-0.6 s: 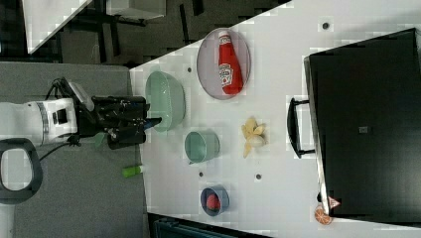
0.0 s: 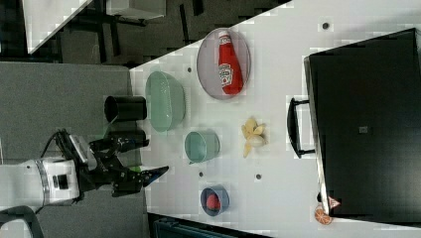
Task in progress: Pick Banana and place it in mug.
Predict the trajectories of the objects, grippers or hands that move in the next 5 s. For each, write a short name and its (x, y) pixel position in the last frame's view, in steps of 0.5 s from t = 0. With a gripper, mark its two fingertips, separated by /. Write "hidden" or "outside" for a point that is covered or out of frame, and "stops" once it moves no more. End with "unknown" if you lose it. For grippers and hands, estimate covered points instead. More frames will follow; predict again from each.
peeled toy banana: (253, 135) (253, 135) (253, 135) (253, 135) (254, 138) (232, 135) (189, 124) (157, 130) (149, 145) (160, 144) (174, 140)
black robot gripper: (169, 168)/(149, 142) (205, 149)/(191, 134) (240, 132)/(231, 126) (254, 128)/(246, 124) (263, 136)/(258, 133) (244, 140)/(240, 138) (204, 130)/(199, 128) (174, 138)/(169, 136) (162, 155)/(158, 152) (171, 156)/(165, 152) (184, 154)/(175, 149)

